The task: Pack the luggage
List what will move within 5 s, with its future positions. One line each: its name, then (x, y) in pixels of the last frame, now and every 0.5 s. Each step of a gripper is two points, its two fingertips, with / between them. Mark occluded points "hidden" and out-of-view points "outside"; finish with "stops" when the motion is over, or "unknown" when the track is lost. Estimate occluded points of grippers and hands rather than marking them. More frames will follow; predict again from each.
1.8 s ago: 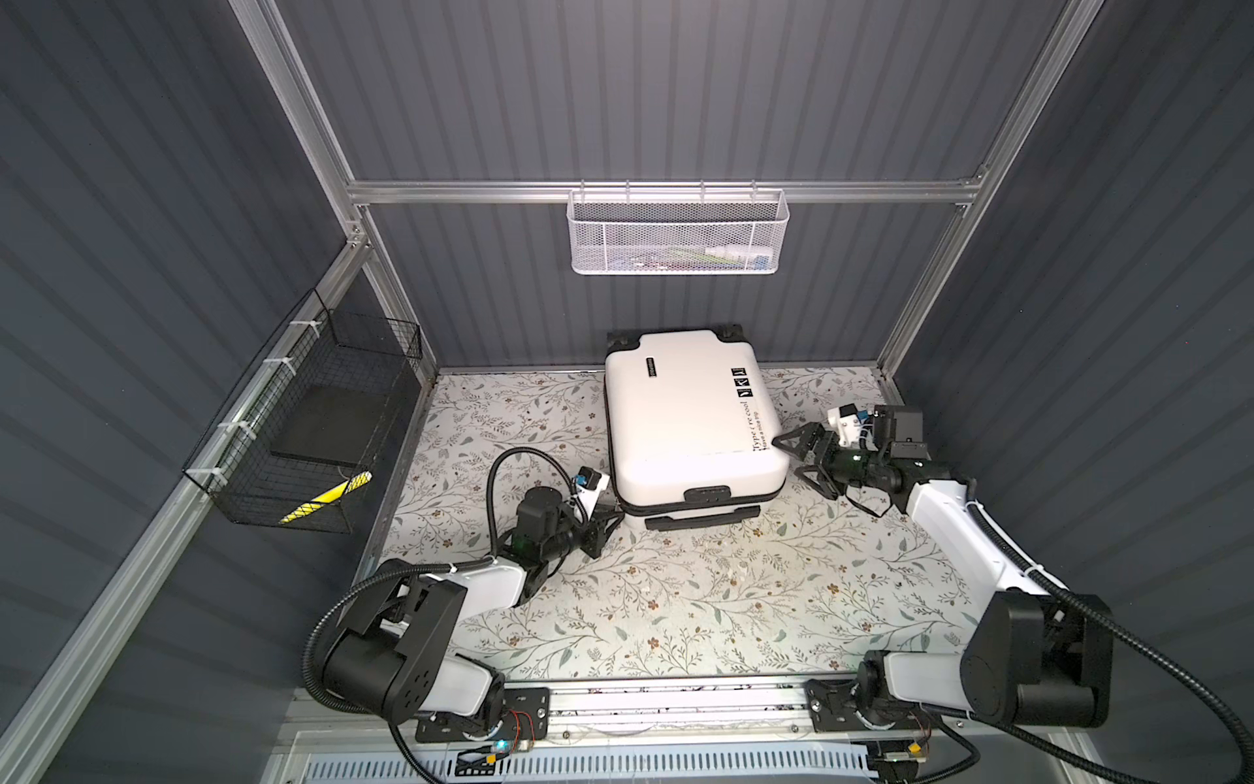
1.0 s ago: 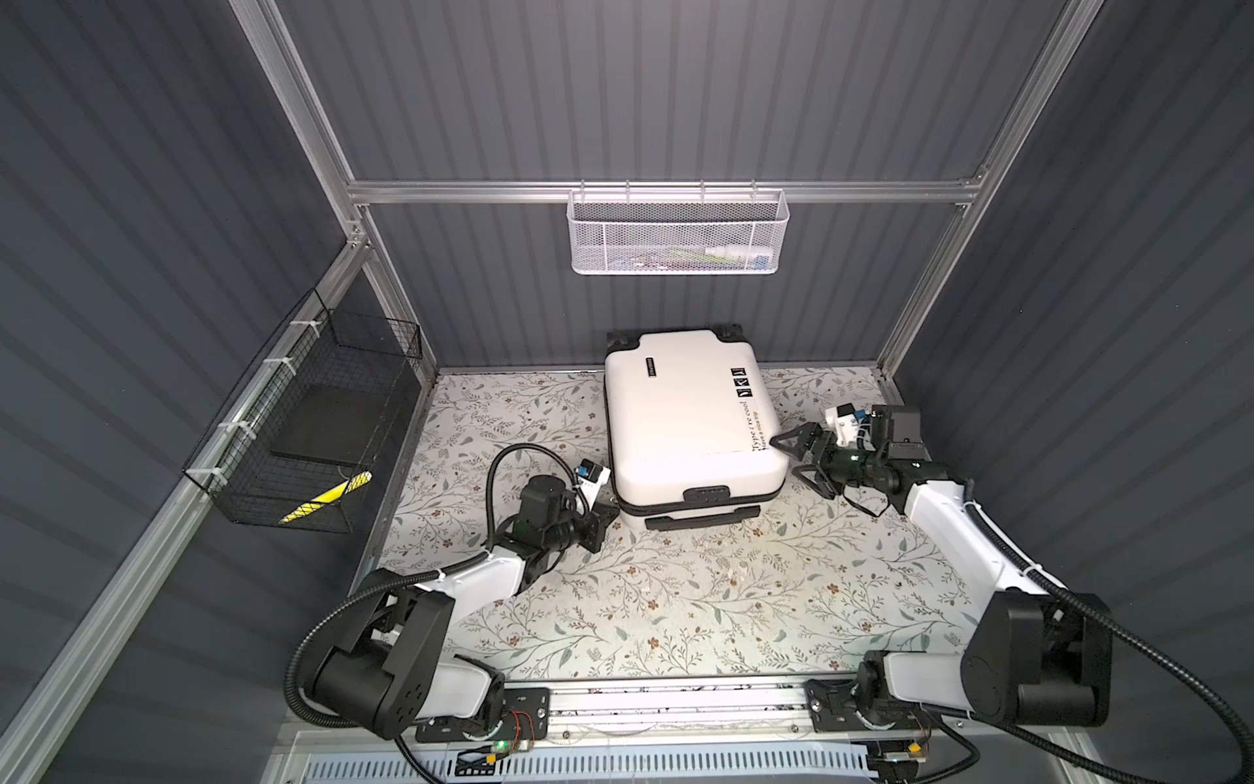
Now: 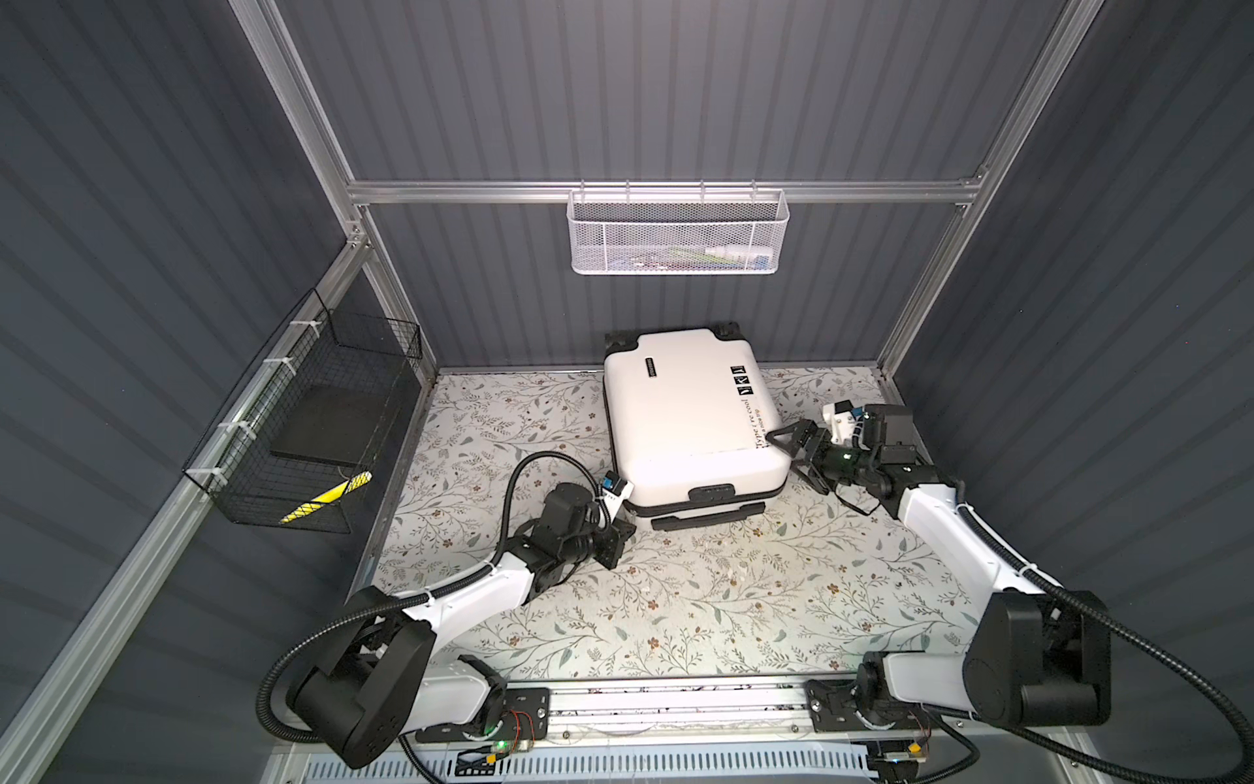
white hard-shell suitcase: (692, 425) (687, 425) (670, 425) (654, 425) (645, 426) stops
robot's left gripper: (638, 529)/(638, 529) (636, 534)/(636, 534) (647, 534)/(647, 534) (658, 529)/(658, 529) (662, 529)/(662, 529) (682, 530)/(682, 530) (695, 528)/(695, 528) (706, 527)/(706, 527) stops
robot's right gripper: (767, 438)/(788, 462) (762, 439)/(782, 461) (742, 440)/(762, 461) (720, 445)/(741, 465) (709, 451)/(729, 470) (701, 456)/(720, 475) (695, 454)/(715, 473) (724, 449)/(741, 473) (754, 466)/(772, 491) (746, 472)/(765, 493) (728, 475)/(748, 493)

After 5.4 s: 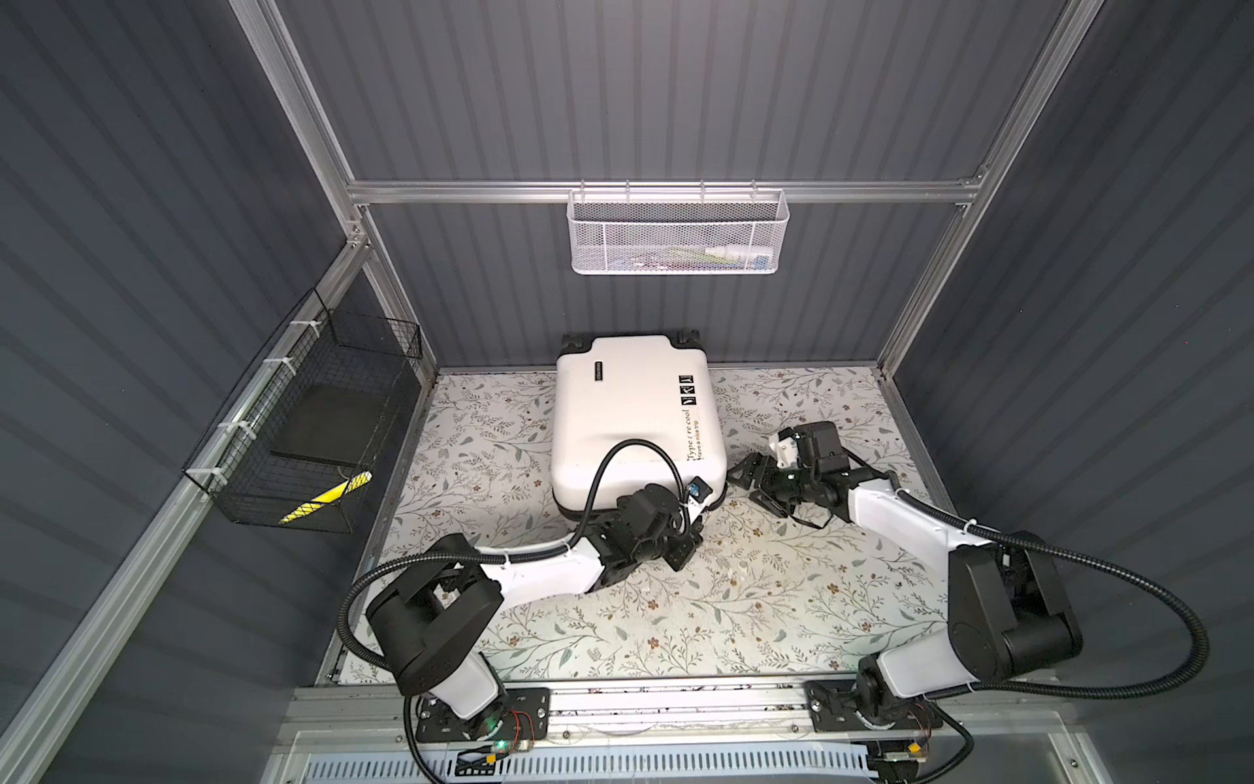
robot's left gripper: (706, 528)/(706, 528) (707, 527)/(707, 527) (707, 527)/(707, 527) (707, 527)/(707, 527) (708, 515)/(718, 527) (664, 480)/(706, 515) (586, 450)/(642, 463) (537, 403)/(594, 404) (497, 381)/(546, 371) (530, 388)/(570, 376) (558, 386)/(592, 374)
robot's right gripper: (726, 475)/(749, 493) (748, 471)/(772, 489) (759, 480)/(787, 494) (753, 489)/(782, 503) (751, 487)/(784, 504) (771, 473)/(811, 493) (796, 478)/(837, 503) (779, 474)/(816, 495) (767, 475)/(802, 493) (761, 479)/(793, 494) (748, 489)/(770, 494)

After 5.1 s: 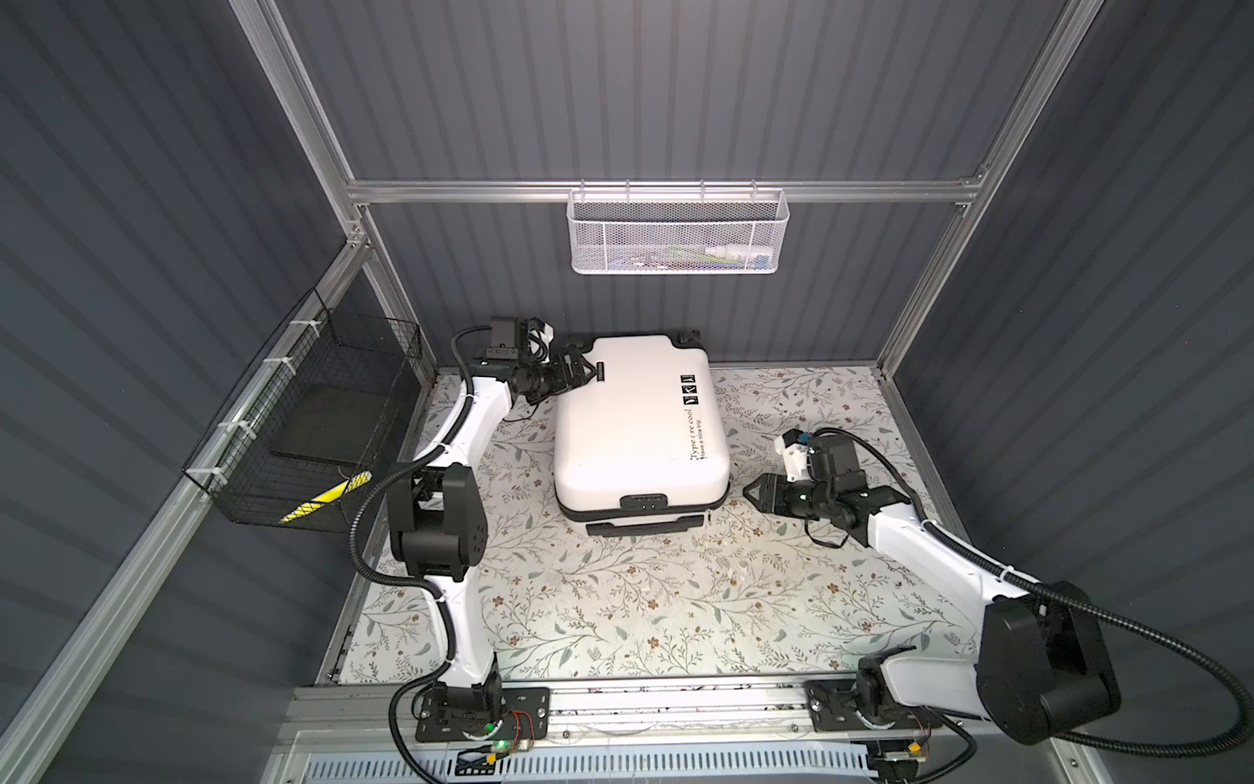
robot's left gripper: (564, 384)/(598, 372) (572, 379)/(606, 367) (572, 379)/(606, 367) (572, 379)/(606, 367) (572, 379)/(606, 367) (571, 381)/(606, 370) (600, 434)/(648, 436) (621, 462)/(673, 479) (625, 467)/(676, 487) stops
robot's right gripper: (746, 489)/(765, 492) (745, 495)/(759, 494) (729, 498)/(742, 496) (729, 490)/(740, 489) (729, 490)/(735, 489) (730, 494)/(730, 494) (732, 495)/(732, 495) (735, 497)/(735, 497) (738, 498)/(738, 498) (739, 508)/(739, 508) (725, 527)/(725, 527)

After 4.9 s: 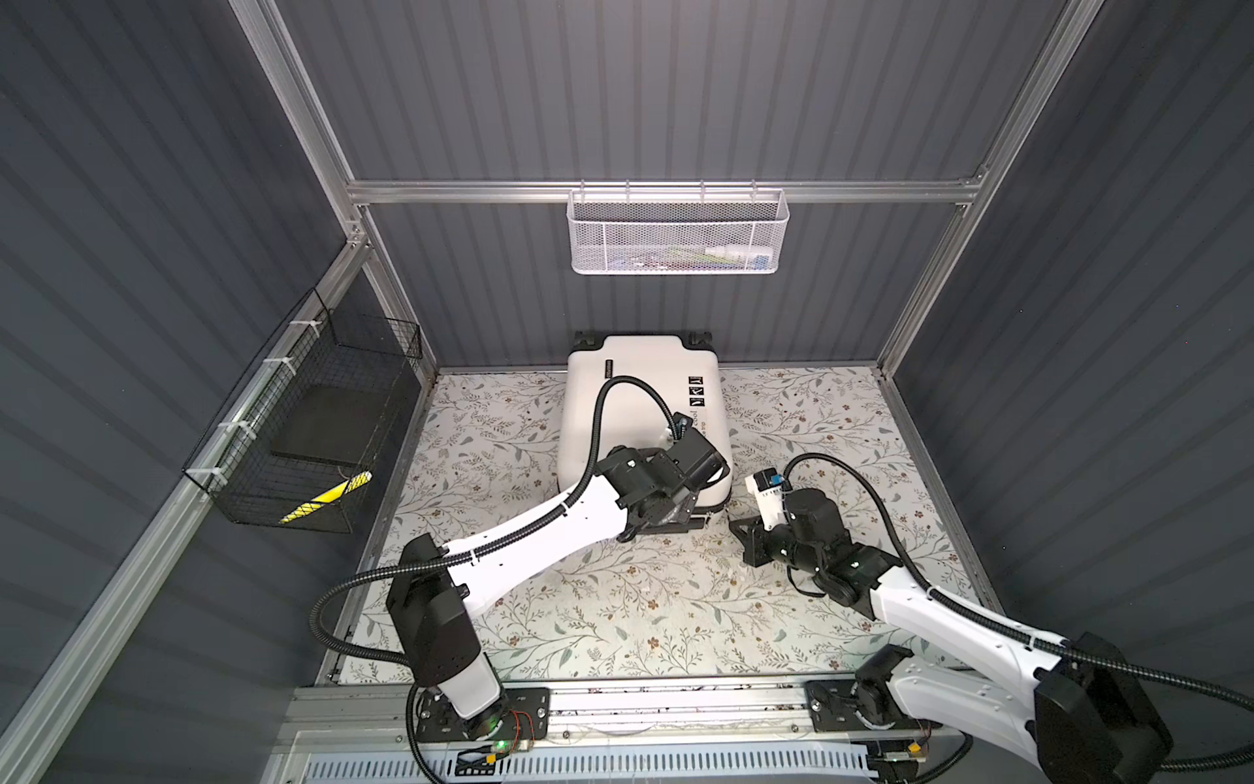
robot's left gripper: (628, 467)/(678, 488) (633, 456)/(685, 473) (545, 425)/(596, 420) (559, 430)/(605, 423) (561, 429)/(607, 422) (561, 429)/(607, 422) (561, 425)/(607, 419) (501, 419)/(555, 412) (448, 452)/(499, 435) (456, 469)/(505, 459) (470, 490)/(517, 482)
robot's right gripper: (730, 524)/(730, 524) (722, 528)/(722, 528) (722, 528)/(722, 528) (719, 531)/(719, 531) (709, 537)/(709, 537) (708, 524)/(739, 512) (754, 483)/(793, 483) (787, 451)/(829, 460) (833, 446)/(876, 471) (857, 441)/(904, 468) (843, 451)/(892, 468)

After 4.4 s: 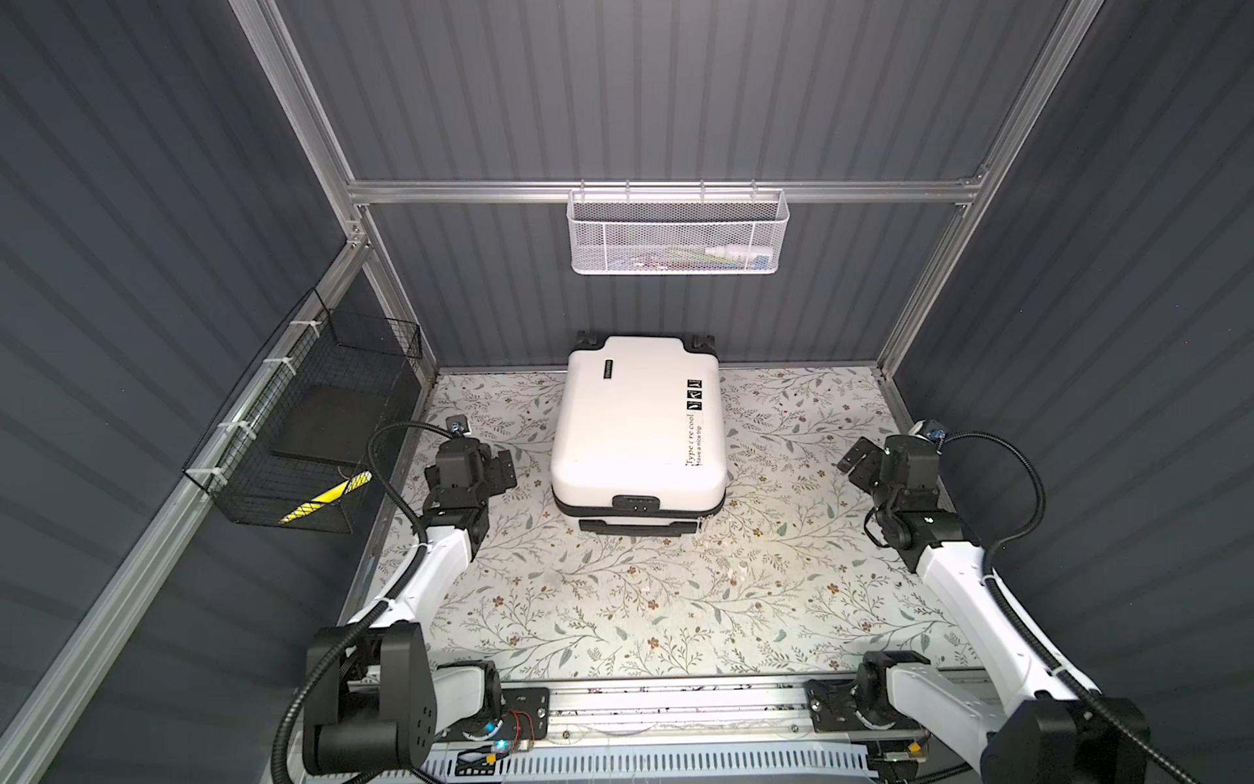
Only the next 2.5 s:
robot's left gripper: (451, 466)/(501, 456) (469, 489)/(516, 481) (480, 484)/(525, 478) (492, 470)/(536, 469) stops
robot's right gripper: (860, 444)/(905, 472) (849, 443)/(898, 462) (829, 463)/(878, 473) stops

